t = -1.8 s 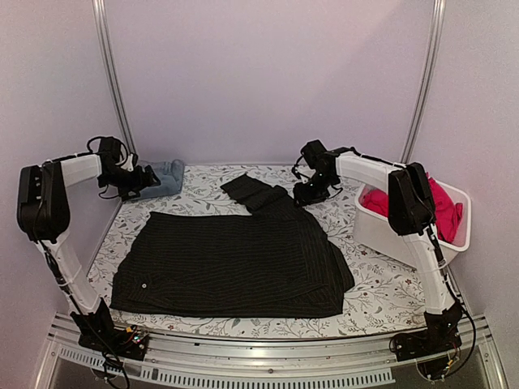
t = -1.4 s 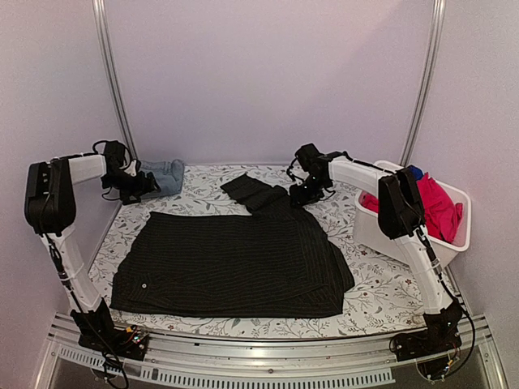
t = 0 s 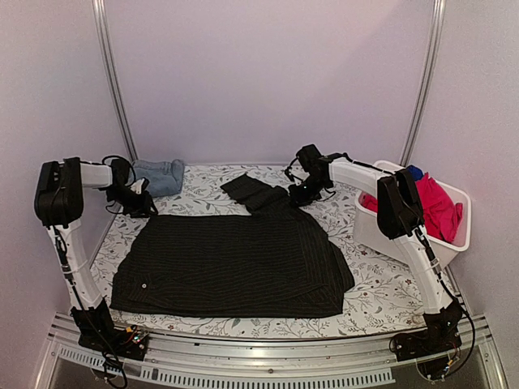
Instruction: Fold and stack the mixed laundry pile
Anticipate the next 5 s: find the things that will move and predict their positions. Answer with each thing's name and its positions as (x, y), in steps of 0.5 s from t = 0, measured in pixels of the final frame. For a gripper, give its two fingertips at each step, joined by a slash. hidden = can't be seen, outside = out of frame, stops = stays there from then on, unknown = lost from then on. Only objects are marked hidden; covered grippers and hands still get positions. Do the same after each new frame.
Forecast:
black pinstriped shirt: (235, 259) (235, 259) (235, 258) (235, 256) (236, 256) (234, 261) (237, 267) (238, 270) stops
robot's left gripper: (149, 216)/(156, 213) (156, 212)/(156, 212) (155, 207)/(155, 207) (153, 204)/(153, 204) (150, 205)/(150, 205) (144, 217)/(144, 217) (136, 233)/(136, 233) (125, 219)/(138, 215) (150, 235)/(158, 232) (145, 235)/(156, 230) (123, 154)/(148, 146)
robot's right gripper: (293, 205)/(293, 205) (293, 205)/(294, 205) (296, 202)/(296, 202) (299, 198)/(299, 198) (303, 200)/(303, 200) (304, 218)/(305, 218) (304, 241)/(304, 241) (298, 246)/(308, 243) (286, 226)/(294, 224) (295, 254)/(305, 251) (277, 182)/(290, 178)

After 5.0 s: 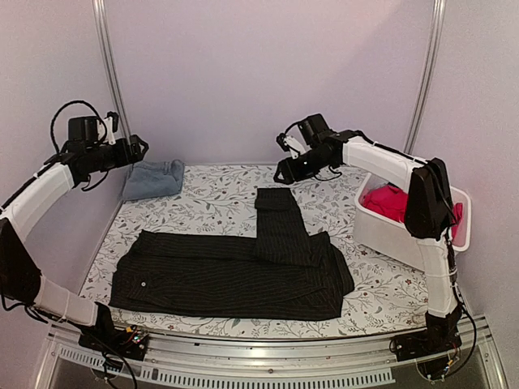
robot's left gripper: (124, 155)/(148, 147) (125, 149)/(149, 140) (124, 150)/(148, 140) (127, 150)/(151, 141) (165, 150)/(189, 150) (231, 166)/(252, 189) (249, 164)/(260, 179) (253, 164)/(253, 164) (271, 212)/(271, 212) (267, 281)/(267, 281) (227, 238)/(227, 238)
robot's right gripper: (276, 180)/(289, 176) (284, 204)/(292, 202) (283, 206)/(291, 205) (286, 205)/(286, 205) (276, 168)/(276, 168) (274, 169)/(274, 169) (273, 158)/(273, 158) (272, 157)/(276, 161) (297, 143)/(303, 147) (271, 212)/(276, 212) (275, 274)/(281, 272)

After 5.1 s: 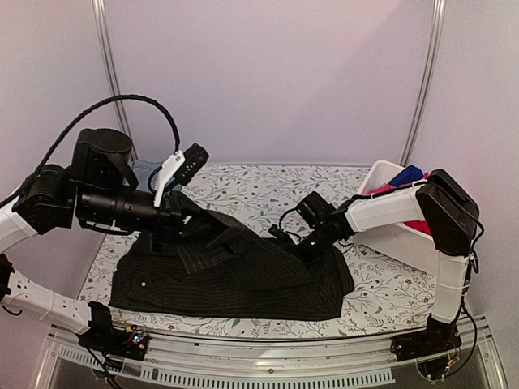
black pinstriped shirt: (230, 271) (229, 268) (228, 267) (228, 272) (231, 276) (232, 276) (232, 276) (217, 259) (208, 249) (208, 249) (217, 256)
robot's left gripper: (219, 225)/(219, 225) (209, 213)/(209, 213) (186, 203)/(186, 203) (162, 226)/(162, 226) (156, 244)/(157, 243) (138, 235)/(150, 227) (179, 230)/(194, 223) (155, 209)/(178, 195) (161, 196)/(182, 187) (181, 222)/(183, 223) (196, 257)/(197, 257)
robot's right gripper: (276, 275)/(282, 273) (276, 270)/(284, 267) (279, 268)/(288, 263) (291, 282)/(299, 278) (288, 241)/(299, 238) (293, 241)/(304, 238) (283, 285)/(293, 281) (276, 253)/(286, 250) (272, 190)/(283, 189) (259, 234)/(269, 231) (272, 229)/(280, 228)

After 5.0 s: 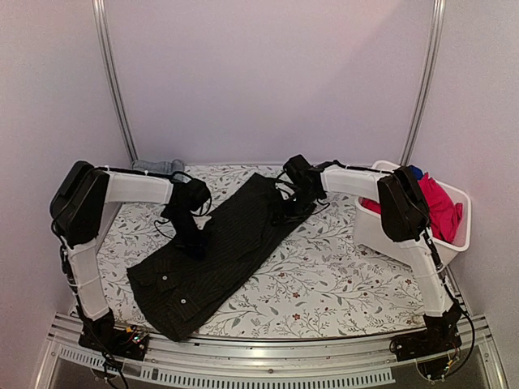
black pinstriped shirt: (217, 256) (241, 263) (241, 263) (253, 249) (256, 239) stops
robot's left gripper: (203, 261)/(204, 261) (228, 230)/(230, 229) (228, 218)/(229, 217) (227, 224)/(228, 223) (236, 226)/(237, 225) (215, 177)/(236, 174) (192, 153)/(218, 149) (194, 238)/(216, 228) (194, 285)/(209, 275) (200, 292)/(211, 284) (218, 290)/(218, 290)
robot's right gripper: (275, 224)/(282, 223) (282, 203)/(290, 203) (255, 241)/(263, 240) (281, 232)/(287, 232) (278, 218)/(285, 218) (282, 175)/(300, 174) (307, 128)/(330, 128) (301, 241)/(316, 245) (311, 280)/(325, 285) (302, 286)/(314, 289) (299, 289)/(300, 290)

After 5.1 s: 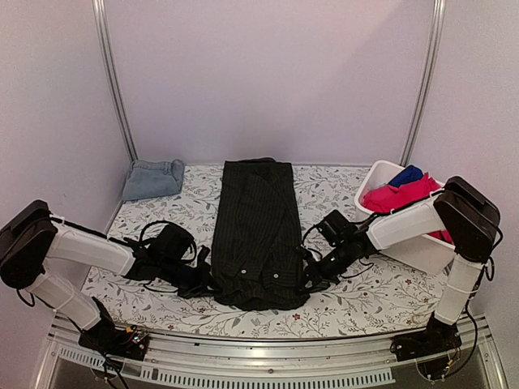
robot's left gripper: (221, 292)/(221, 292) (208, 293)/(219, 291) (234, 293)/(244, 295) (238, 298)/(239, 299) (247, 294)/(247, 294) (246, 298)/(246, 298) (247, 298)/(247, 298) (251, 294)/(256, 296) (212, 296)/(223, 295) (223, 309)/(232, 307) (238, 300)/(238, 300)
robot's right gripper: (297, 294)/(297, 294) (303, 301)/(310, 301) (292, 280)/(299, 280) (296, 293)/(303, 293) (289, 292)/(295, 292) (283, 300)/(291, 298) (283, 298)/(286, 297) (273, 296)/(276, 295) (306, 284)/(317, 283) (309, 300)/(317, 300) (300, 307)/(300, 307)

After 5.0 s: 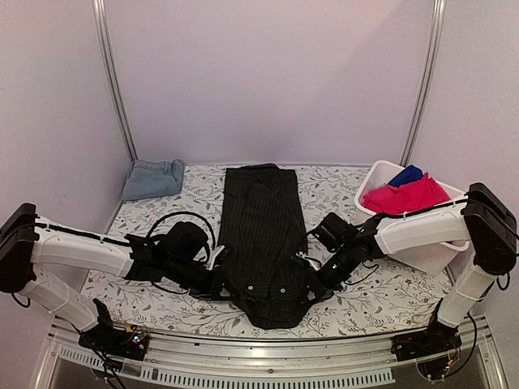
black pinstriped shirt: (264, 246) (261, 225) (262, 211) (261, 208) (261, 208) (261, 208) (261, 210) (261, 212) (260, 214) (264, 228) (270, 247)
robot's left gripper: (238, 298)/(238, 298) (238, 255)/(238, 255) (235, 204)/(235, 204) (232, 201)/(232, 201) (217, 193)/(229, 187) (233, 207)/(241, 200) (244, 233)/(251, 225) (241, 220)/(247, 212) (243, 223)/(250, 216) (223, 254)/(232, 248) (225, 255)/(240, 275)
robot's right gripper: (299, 305)/(299, 305) (284, 250)/(285, 250) (285, 204)/(285, 204) (284, 207)/(285, 207) (288, 193)/(301, 199) (272, 199)/(279, 204) (269, 233)/(275, 239) (271, 218)/(276, 223) (267, 225)/(271, 227) (267, 261)/(273, 261) (268, 238)/(274, 238)

